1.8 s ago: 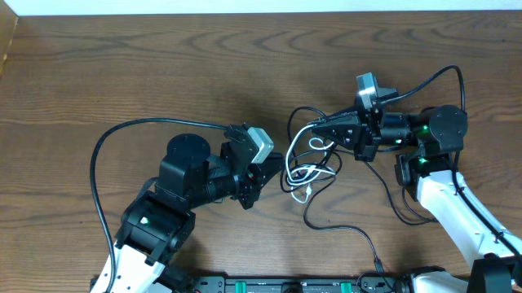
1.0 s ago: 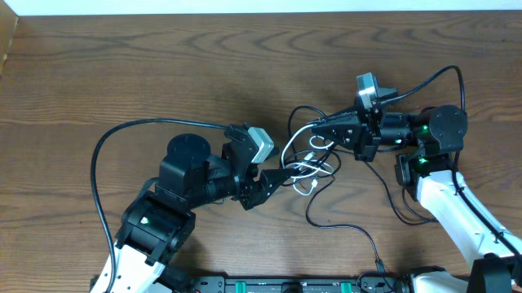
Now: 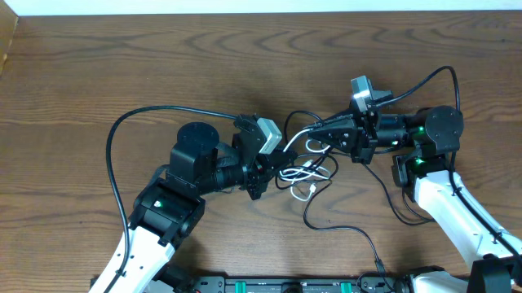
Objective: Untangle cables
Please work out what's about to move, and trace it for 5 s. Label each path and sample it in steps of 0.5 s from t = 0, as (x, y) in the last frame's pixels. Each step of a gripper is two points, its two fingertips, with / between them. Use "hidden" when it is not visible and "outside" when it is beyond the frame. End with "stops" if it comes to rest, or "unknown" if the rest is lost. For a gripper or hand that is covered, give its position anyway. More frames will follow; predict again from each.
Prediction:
white cable: (303, 164) (293, 158) (286, 151) (287, 141) (289, 141) (292, 142) (302, 145) (298, 144) (295, 144) (291, 143) (281, 140)
black cable with large USB plug: (342, 191) (337, 190) (332, 188) (331, 181) (331, 181) (331, 184) (341, 186) (340, 185) (339, 185) (338, 186) (334, 185)
black cable with small plugs: (335, 163) (330, 161) (326, 158) (325, 153) (326, 151) (328, 151) (337, 158) (332, 156) (326, 153) (320, 150) (307, 141)
robot's left gripper: (296, 154)/(297, 155) (297, 153)/(298, 154) (277, 132)/(278, 132) (285, 127)/(286, 128) (288, 126)/(289, 127) (288, 126)/(289, 127) (280, 129)/(281, 129) (275, 127)/(277, 128) (240, 114)/(242, 114) (222, 108)/(223, 108) (206, 93)/(208, 93)
robot's right gripper: (309, 134)/(309, 133) (312, 155)/(306, 116) (319, 159)/(310, 124) (300, 163)/(296, 132) (289, 156)/(290, 142) (290, 147)/(290, 147) (320, 136)/(320, 136) (341, 132)/(341, 132) (334, 140)/(334, 140) (334, 145)/(334, 145) (336, 156)/(336, 156)

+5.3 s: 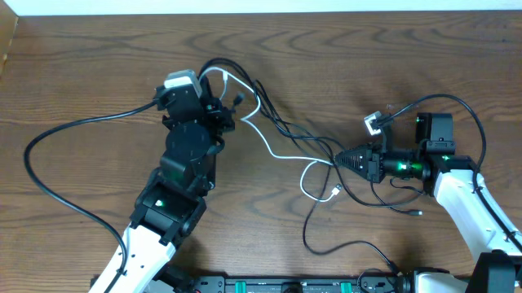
white cable: (272, 137) (245, 132) (271, 133) (283, 138) (286, 142) (291, 144) (296, 145) (298, 139) (297, 125) (308, 128) (316, 129)
black cable with large USB plug: (326, 179) (295, 171) (306, 173) (311, 176) (311, 178) (313, 179) (314, 179) (315, 177) (318, 171) (325, 167) (326, 161)
black cable with small plugs: (297, 132) (269, 124) (294, 135) (312, 142) (314, 144) (317, 145) (321, 146) (320, 141) (314, 130) (308, 121) (299, 117)
robot's left gripper: (202, 77)/(204, 77) (212, 66)/(214, 66) (260, 79)/(261, 80) (288, 100)/(289, 101) (296, 110)/(297, 111) (300, 111)/(301, 112) (312, 121)/(313, 122) (308, 116)/(309, 118) (259, 94)/(262, 96) (253, 105)/(257, 107) (223, 106)/(227, 106)
robot's right gripper: (337, 158)/(339, 156) (331, 157)/(347, 145) (324, 142)/(334, 119) (289, 137)/(301, 114) (277, 129)/(295, 109) (270, 123)/(285, 112) (277, 113)/(286, 108) (288, 111)/(288, 111) (306, 113)/(306, 113) (304, 120)/(304, 120) (342, 91)/(342, 91)

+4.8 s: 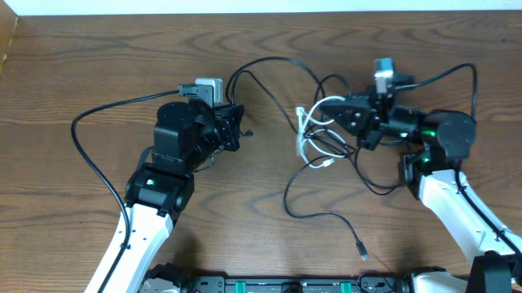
white cable: (316, 133) (315, 124) (313, 116) (284, 135) (273, 163) (267, 179) (267, 179) (267, 179) (265, 160) (270, 136) (280, 140)
black cable with large USB plug: (329, 166) (321, 154) (312, 141) (294, 150) (281, 161) (273, 167) (272, 165) (271, 164) (275, 153) (288, 130) (297, 120)
black cable with small plugs: (304, 116) (290, 119) (276, 121) (265, 135) (263, 146) (256, 153) (244, 153) (237, 153) (242, 146) (259, 136) (273, 136)
robot's left gripper: (237, 106)/(243, 106) (190, 112)/(192, 112) (125, 121)/(126, 120) (97, 138)/(98, 136) (110, 140)/(139, 117) (146, 142)/(177, 127) (180, 144)/(213, 139) (182, 148)/(215, 142) (184, 148)/(217, 143) (205, 145)/(234, 141) (226, 122)/(253, 125)
robot's right gripper: (321, 107)/(321, 107) (379, 72)/(379, 72) (413, 64)/(413, 64) (408, 69)/(410, 67) (377, 86)/(385, 82) (325, 115)/(338, 111) (279, 151)/(296, 136) (270, 163)/(288, 152) (268, 144)/(268, 144) (304, 92)/(304, 92) (304, 93)/(304, 93)

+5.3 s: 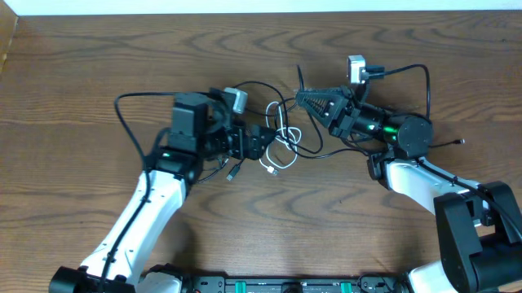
white cable: (281, 140) (281, 144) (277, 146) (241, 142) (219, 142) (210, 143) (188, 151) (202, 150) (207, 158) (203, 163) (196, 169)
black cable with large USB plug: (296, 120) (290, 126) (288, 128) (277, 160) (269, 170) (259, 167) (249, 177) (263, 182) (268, 193) (267, 196) (263, 196)
black cable with small plugs: (277, 135) (265, 135) (263, 135) (266, 129) (268, 120) (267, 119) (237, 139) (256, 142) (267, 149) (261, 151) (249, 157)
robot's left gripper: (246, 123)/(276, 133) (257, 127)/(292, 141) (249, 126)/(285, 136) (185, 131)/(224, 130) (153, 139)/(191, 133) (145, 142)/(183, 132) (138, 146)/(175, 134) (189, 130)/(218, 123) (186, 151)/(217, 142) (175, 157)/(208, 148) (161, 172)/(197, 162)
robot's right gripper: (297, 97)/(297, 97) (286, 105)/(286, 105) (284, 106)/(284, 106) (303, 94)/(303, 94) (342, 78)/(342, 78) (396, 79)/(396, 79) (467, 83)/(467, 83) (427, 90)/(427, 88) (399, 93)/(399, 92) (370, 98)/(370, 99) (358, 98)/(359, 99)

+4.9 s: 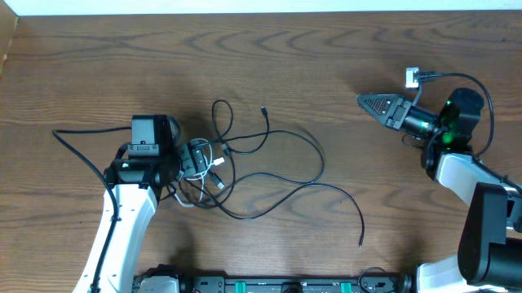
white cable: (196, 169) (197, 170) (198, 171) (198, 171) (198, 171) (198, 170) (198, 164) (205, 150) (199, 150) (202, 151) (210, 154)
black cable with small plugs: (250, 158) (249, 154) (248, 149) (247, 146) (247, 146) (247, 146) (248, 146) (251, 146) stops
robot's left gripper: (163, 166)/(199, 156) (161, 196)/(198, 186) (168, 170)/(203, 160) (191, 153)/(226, 147) (204, 152)/(236, 143) (212, 143)/(230, 138) (221, 140)/(222, 140) (219, 111)/(220, 110) (195, 87)/(196, 87) (203, 87)/(204, 87) (223, 93)/(224, 94)
robot's right gripper: (358, 99)/(360, 100) (358, 97)/(360, 98) (358, 96)/(360, 97) (358, 96)/(360, 97) (358, 95)/(360, 96) (359, 96)/(360, 96) (358, 98)/(359, 99) (358, 98)/(359, 99) (358, 98)/(359, 99) (347, 102)/(348, 103) (276, 127)/(281, 122)

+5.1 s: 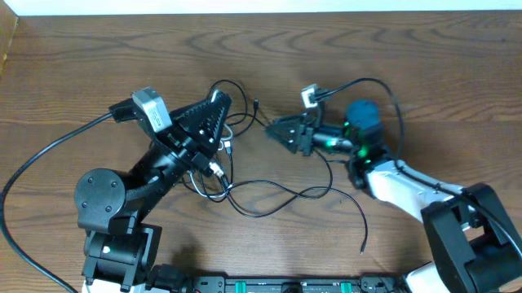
white cable: (212, 155) (222, 159) (241, 163) (239, 169) (219, 143) (222, 141) (228, 137) (242, 141) (256, 145) (261, 138) (266, 130)
black cable with large USB plug: (272, 195) (279, 198) (292, 204) (287, 209) (280, 212) (281, 216) stops
black cable with small plugs: (254, 147) (258, 151) (268, 158) (276, 173) (274, 179) (268, 179) (265, 179) stops
robot's left gripper: (227, 97)/(229, 98) (242, 111)/(243, 112) (283, 120)/(284, 121) (276, 103)/(277, 105) (223, 68)/(224, 70) (226, 67)/(227, 68) (235, 72)/(236, 73) (264, 81)/(265, 82) (287, 89)/(288, 89) (301, 96)/(303, 98) (259, 68)/(280, 85)
robot's right gripper: (266, 130)/(272, 124) (243, 128)/(251, 123) (239, 130)/(246, 126) (240, 155)/(245, 153) (243, 159)/(249, 157) (243, 128)/(257, 111) (249, 124)/(255, 105) (242, 127)/(246, 106) (237, 131)/(241, 110) (239, 117)/(239, 117) (272, 98)/(272, 98)

